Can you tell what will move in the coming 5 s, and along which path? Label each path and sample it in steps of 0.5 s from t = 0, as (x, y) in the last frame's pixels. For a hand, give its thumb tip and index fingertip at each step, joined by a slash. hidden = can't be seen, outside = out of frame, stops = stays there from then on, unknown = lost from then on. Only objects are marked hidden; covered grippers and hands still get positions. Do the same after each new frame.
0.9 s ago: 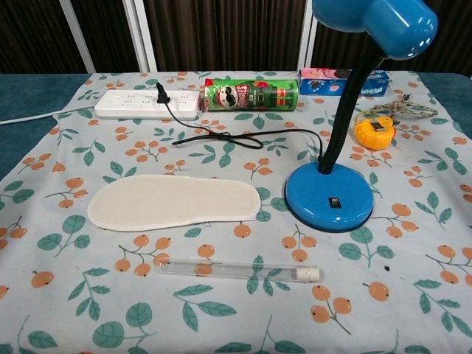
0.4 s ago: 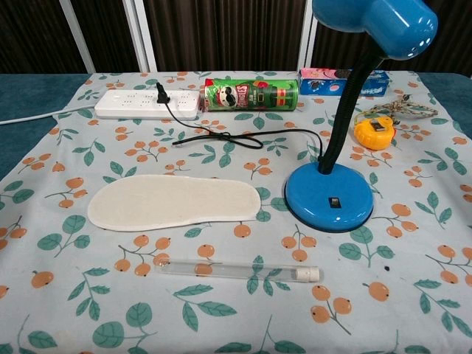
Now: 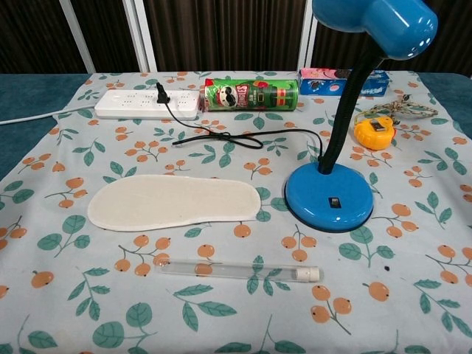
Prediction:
robot hand: outside outside (471, 215)/(429, 140) (413, 253)/(368, 180) (393, 261)/(350, 192) (384, 266)/(342, 198) (380, 266)/(336, 201) (376, 268)/(331, 203) (375, 270)/(331, 203) (403, 213)/(364, 145) outside

